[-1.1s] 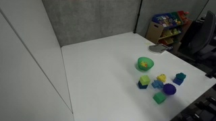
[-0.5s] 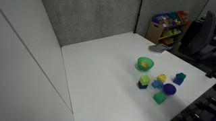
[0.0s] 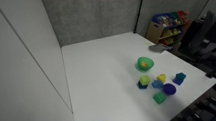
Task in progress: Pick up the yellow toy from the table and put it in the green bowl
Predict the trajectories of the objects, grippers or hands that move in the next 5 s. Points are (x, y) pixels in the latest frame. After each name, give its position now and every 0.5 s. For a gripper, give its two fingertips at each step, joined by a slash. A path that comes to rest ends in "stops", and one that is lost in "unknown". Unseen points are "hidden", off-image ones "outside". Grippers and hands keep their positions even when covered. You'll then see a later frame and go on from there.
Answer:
gripper: (212, 43)/(203, 48) (194, 48)/(184, 52) (182, 54)/(172, 56) (179, 61)/(169, 63) (175, 69)/(164, 70) (175, 71)/(164, 71) (170, 71)/(159, 70) (167, 75)/(157, 74) (166, 78)/(156, 75) (165, 79)/(156, 76) (162, 78)/(157, 77)

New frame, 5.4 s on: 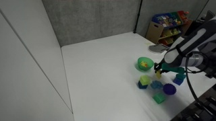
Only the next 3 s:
yellow toy duck: (159, 74) (155, 64) (152, 52) (145, 58) stops
gripper: (159, 74)/(155, 73) (156, 63)/(152, 62) (153, 52)/(149, 50) (156, 50)/(147, 47) (159, 52)/(149, 49) (168, 53)/(157, 51) (180, 53)/(168, 52)

